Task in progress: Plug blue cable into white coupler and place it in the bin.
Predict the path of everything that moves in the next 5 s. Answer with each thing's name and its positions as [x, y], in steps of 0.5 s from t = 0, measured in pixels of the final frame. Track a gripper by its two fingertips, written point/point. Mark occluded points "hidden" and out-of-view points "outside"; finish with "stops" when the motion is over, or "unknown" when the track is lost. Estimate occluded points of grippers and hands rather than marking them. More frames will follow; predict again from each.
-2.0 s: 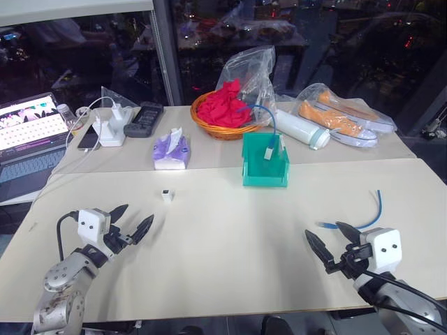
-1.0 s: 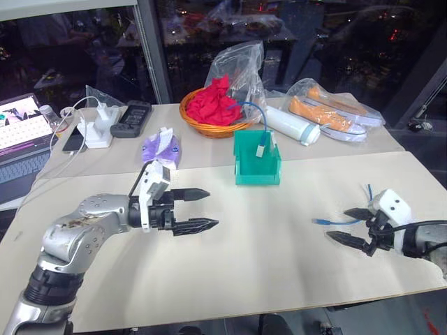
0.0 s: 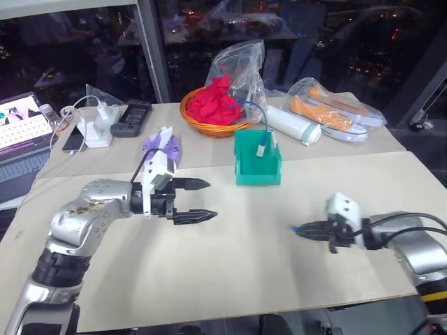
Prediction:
blue cable: [325, 223] [285, 230] [285, 230] [285, 230] [288, 228] [313, 203] [313, 207] [313, 206] [315, 201] [313, 194] [306, 194]
left gripper: [211, 185]/[218, 214] [234, 218]/[232, 253] [240, 221]/[244, 251] [242, 228]/[244, 244] [252, 237]/[254, 242] [275, 218]/[275, 223] [275, 222]/[276, 226] [275, 222]/[276, 226] [252, 207]/[259, 222] [203, 196]/[219, 210] [173, 197]/[197, 202]
right gripper: [299, 226]/[295, 233] [250, 232]/[250, 244] [272, 202]/[264, 232] [291, 210]/[277, 239] [297, 214]/[280, 241] [273, 217]/[278, 227] [272, 208]/[279, 221] [277, 214]/[280, 221] [280, 211]/[282, 217] [279, 206]/[281, 212] [273, 206]/[275, 213]

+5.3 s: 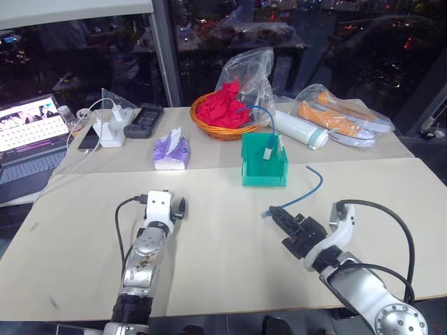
blue cable: [302, 194] [308, 193] [310, 197] [302, 201] [291, 204] [288, 207] [287, 206] [284, 206] [281, 208] [278, 202] [287, 156]
white coupler: [167, 196] [227, 207] [243, 224] [255, 235] [256, 235] [256, 235] [256, 235] [254, 237] [252, 242] [252, 238] [262, 197]
left gripper: [155, 198]/[184, 198] [204, 201]/[211, 205] [245, 222]/[248, 231] [256, 233]/[261, 244] [256, 232]/[261, 244] [256, 232]/[261, 244] [256, 232]/[261, 244] [254, 234]/[259, 246] [252, 239]/[258, 251] [248, 240]/[256, 252] [240, 223]/[252, 237]
right gripper: [270, 207]/[272, 213] [275, 205]/[277, 211] [277, 212]/[279, 218] [271, 218]/[273, 224] [263, 222]/[265, 227] [261, 223]/[263, 229] [261, 223]/[264, 229] [259, 225]/[261, 231] [257, 229]/[259, 235] [255, 225]/[257, 231] [265, 184]/[266, 190]

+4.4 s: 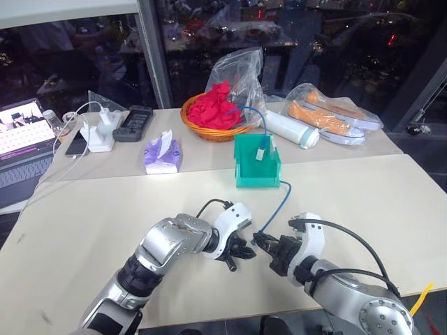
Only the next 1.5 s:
blue cable: [277, 211] [285, 165] [293, 118] [283, 105]
white coupler: [250, 246] [260, 205] [270, 164] [269, 147]
left gripper: [249, 244]/[256, 255] [241, 226]/[253, 240] [234, 209]/[249, 225] [229, 199]/[249, 215]
right gripper: [253, 234]/[255, 239] [263, 192]/[264, 198] [273, 150]/[274, 157] [269, 133]/[270, 140]

